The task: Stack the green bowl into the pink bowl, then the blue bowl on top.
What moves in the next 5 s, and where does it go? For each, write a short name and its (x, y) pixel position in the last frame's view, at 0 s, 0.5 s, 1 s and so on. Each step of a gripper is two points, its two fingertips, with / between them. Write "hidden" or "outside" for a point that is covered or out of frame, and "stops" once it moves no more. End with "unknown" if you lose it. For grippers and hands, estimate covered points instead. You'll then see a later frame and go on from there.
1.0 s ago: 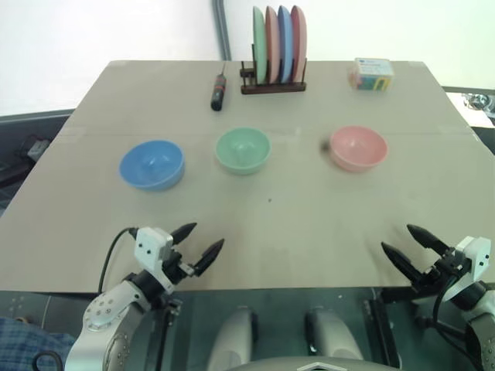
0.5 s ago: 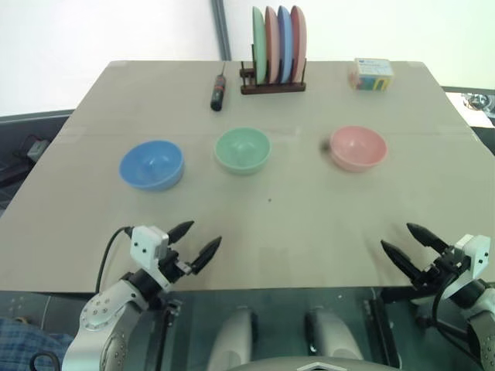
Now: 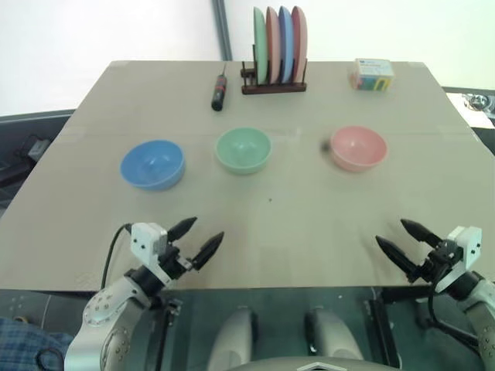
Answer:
pink bowl: (358, 148) (358, 148) (356, 146) (354, 145) (327, 164) (301, 193) (287, 218) (288, 216) (288, 216) (288, 216) (293, 216)
green bowl: (243, 151) (243, 151) (238, 150) (237, 150) (237, 150) (237, 150) (237, 150) (237, 150) (237, 148) (230, 139) (288, 167)
left gripper: (197, 217)/(224, 231) (230, 189)/(251, 213) (233, 195)/(255, 220) (231, 198)/(254, 224) (221, 189)/(246, 213) (206, 173)/(233, 194) (176, 165)/(206, 179) (143, 190)/(179, 197) (135, 199)/(173, 203) (148, 192)/(186, 201) (200, 164)/(226, 186)
right gripper: (401, 219)/(376, 236) (395, 161)/(373, 192) (359, 152)/(350, 175) (346, 155)/(341, 168) (321, 159)/(320, 179) (294, 159)/(299, 195) (263, 153)/(268, 194) (231, 156)/(234, 189) (234, 164)/(236, 176) (227, 155)/(229, 168) (295, 186)/(292, 202)

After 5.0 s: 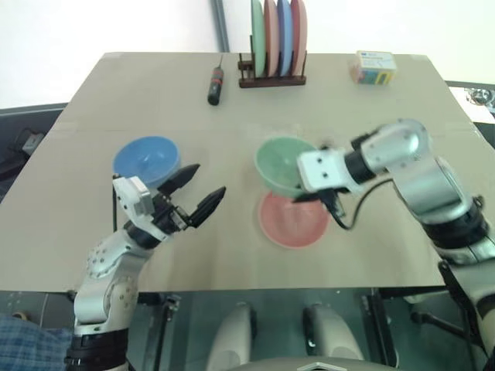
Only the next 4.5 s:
green bowl: (288, 167) (292, 186) (295, 204) (296, 212) (296, 212) (296, 212) (298, 210) (300, 208) (290, 203) (291, 206)
blue bowl: (147, 162) (148, 162) (149, 162) (151, 161) (160, 157) (158, 156) (221, 176) (284, 196) (288, 195) (291, 197)
left gripper: (200, 164)/(226, 186) (198, 156)/(225, 177) (196, 148)/(223, 168) (183, 154)/(210, 174) (177, 163)/(200, 186) (178, 162)/(186, 170) (232, 176)/(233, 195) (287, 190)/(281, 221) (252, 154)/(263, 191) (196, 204)/(214, 232)
right gripper: (295, 186)/(292, 202) (326, 169)/(321, 194) (357, 151)/(350, 186) (374, 138)/(367, 181) (380, 138)/(370, 183) (382, 142)/(374, 187) (380, 145)/(373, 189) (379, 147)/(371, 191) (396, 168)/(387, 203) (423, 201)/(412, 228)

